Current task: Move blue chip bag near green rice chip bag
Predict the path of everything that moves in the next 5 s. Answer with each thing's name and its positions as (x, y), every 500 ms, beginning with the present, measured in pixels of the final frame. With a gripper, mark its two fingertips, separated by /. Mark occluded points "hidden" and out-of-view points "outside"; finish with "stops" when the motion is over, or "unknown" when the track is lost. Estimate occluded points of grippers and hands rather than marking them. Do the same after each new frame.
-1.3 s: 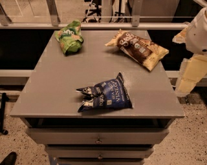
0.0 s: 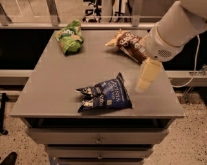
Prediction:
blue chip bag: (107, 95) (107, 95) (107, 95) (107, 94) (106, 93) (110, 78) (111, 71) (111, 64) (108, 44) (99, 26) (89, 20)
robot gripper: (139, 91)/(139, 43) (125, 97)/(127, 51) (111, 103)/(115, 60) (106, 105)/(109, 71) (103, 97)/(105, 83) (108, 81)/(111, 71) (110, 74)/(112, 64) (110, 67)/(112, 57) (107, 47)/(109, 38) (99, 29)/(101, 21) (89, 23)/(92, 15)

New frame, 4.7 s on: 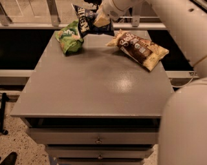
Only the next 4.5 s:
blue chip bag: (94, 22) (87, 19) (86, 21) (87, 24) (83, 25) (80, 27) (79, 29) (79, 31) (83, 34) (85, 35)
green rice chip bag: (70, 38) (70, 38) (70, 38) (69, 38) (65, 39) (62, 40) (60, 40) stops
robot gripper: (94, 25)/(96, 17) (87, 22)/(89, 15) (87, 23)/(89, 16) (88, 26)/(89, 19) (84, 28)/(86, 20) (81, 29)/(83, 22) (79, 31)/(81, 22) (79, 34)/(80, 22) (81, 40)/(83, 14) (93, 37)/(99, 6)

